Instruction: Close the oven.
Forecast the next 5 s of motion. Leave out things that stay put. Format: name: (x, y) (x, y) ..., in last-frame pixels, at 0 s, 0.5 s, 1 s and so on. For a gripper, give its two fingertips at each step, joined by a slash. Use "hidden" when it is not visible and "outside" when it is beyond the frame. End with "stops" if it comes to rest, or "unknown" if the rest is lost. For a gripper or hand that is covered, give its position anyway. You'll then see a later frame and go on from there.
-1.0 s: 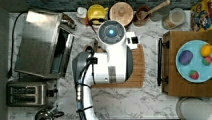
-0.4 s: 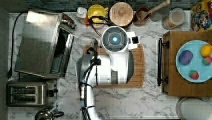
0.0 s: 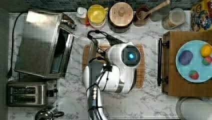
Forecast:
glass toaster oven door: (80, 58) (80, 58) (80, 58) (80, 58) (80, 58) (80, 58) (80, 58) (80, 58) (80, 58) (77, 57) (72, 56)
gripper: (109, 55)/(106, 54) (106, 63)/(103, 63) (102, 66)/(100, 65) (100, 67)/(98, 66) (99, 66)/(97, 65) (96, 64)/(94, 63) (96, 64)/(94, 63) (96, 64)/(94, 63) (95, 63)/(93, 63) (89, 61)/(86, 61) (80, 56)/(77, 56)

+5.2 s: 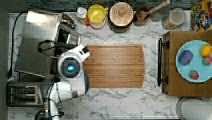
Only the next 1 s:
glass toaster oven door: (70, 55) (62, 53) (61, 52)
gripper: (72, 55)/(69, 54) (53, 57)/(50, 57) (46, 57)/(43, 57)

